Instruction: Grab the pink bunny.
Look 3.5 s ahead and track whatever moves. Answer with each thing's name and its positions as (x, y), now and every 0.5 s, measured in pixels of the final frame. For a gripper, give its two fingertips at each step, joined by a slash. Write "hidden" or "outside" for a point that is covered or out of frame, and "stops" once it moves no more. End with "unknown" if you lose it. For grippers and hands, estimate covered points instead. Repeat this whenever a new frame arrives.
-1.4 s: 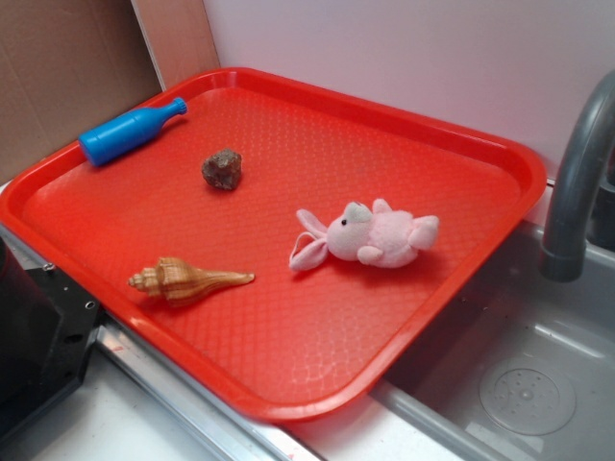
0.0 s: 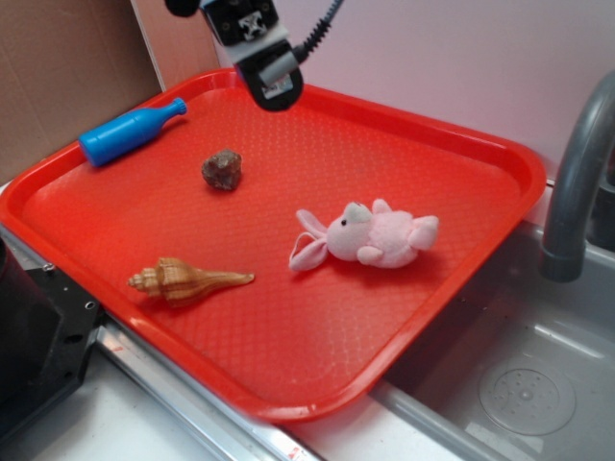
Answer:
pink plush bunny: (368, 238) (368, 238) (373, 257) (357, 288) (265, 206) (156, 95) (79, 86) (119, 71)
robot's right gripper: (266, 53)/(298, 97) (378, 152)/(378, 212) (391, 250)/(380, 314) (383, 314)/(383, 368) (316, 180)/(332, 220) (204, 59)/(244, 82) (95, 90)/(147, 92) (134, 87)/(179, 96)

